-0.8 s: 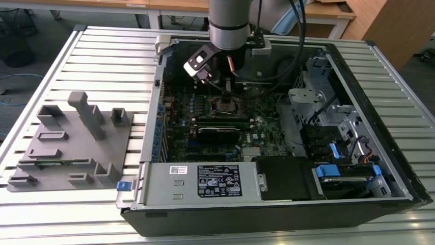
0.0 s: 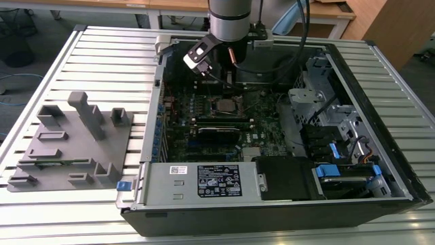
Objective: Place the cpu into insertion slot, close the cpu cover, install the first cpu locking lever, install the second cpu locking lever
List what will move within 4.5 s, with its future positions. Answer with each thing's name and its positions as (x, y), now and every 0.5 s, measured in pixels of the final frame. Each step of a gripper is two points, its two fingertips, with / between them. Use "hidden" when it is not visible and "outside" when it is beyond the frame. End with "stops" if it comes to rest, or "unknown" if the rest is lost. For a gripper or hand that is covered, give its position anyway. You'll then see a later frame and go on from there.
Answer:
gripper: (228, 103)/(228, 103) (228, 100)/(228, 100) (228, 100)/(228, 100) (229, 99)/(229, 99) (229, 98)/(229, 98) (229, 97)/(229, 97) (229, 95)/(229, 95) stops

